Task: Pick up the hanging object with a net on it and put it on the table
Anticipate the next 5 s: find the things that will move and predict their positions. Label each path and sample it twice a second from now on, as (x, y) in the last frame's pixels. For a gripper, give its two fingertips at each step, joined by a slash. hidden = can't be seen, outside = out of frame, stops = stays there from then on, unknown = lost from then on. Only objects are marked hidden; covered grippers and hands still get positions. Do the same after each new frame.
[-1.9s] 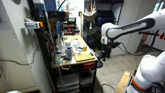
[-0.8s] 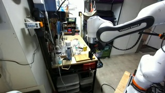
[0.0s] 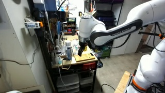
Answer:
gripper: (83, 49)/(80, 55) (79, 47)/(75, 52) (76, 48)/(72, 53) (73, 51)/(69, 56) (71, 52)/(67, 56) (68, 53)/(65, 56) (66, 54)/(64, 56) (65, 54)/(65, 54) (65, 54)/(65, 54) (65, 52)/(65, 52) (66, 52)/(66, 52)

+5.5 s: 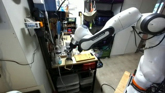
small fish net: (69, 61) (73, 62) (78, 61) (82, 60) (84, 58) (83, 58) (82, 58) (82, 59) (83, 60) stops
gripper: (68, 54)/(68, 54) (72, 55)/(72, 55) (79, 55)/(78, 55) (80, 55)/(80, 55) (85, 51)/(85, 51) (84, 54)/(84, 54) (83, 55)/(82, 55) (83, 56)/(83, 56) (83, 56)/(81, 55) (85, 52)/(80, 51) (85, 43)/(79, 43)

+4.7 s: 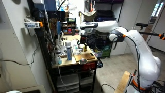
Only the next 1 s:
gripper: (85, 49)/(79, 48) (86, 41)/(80, 41) (93, 38)/(87, 38)

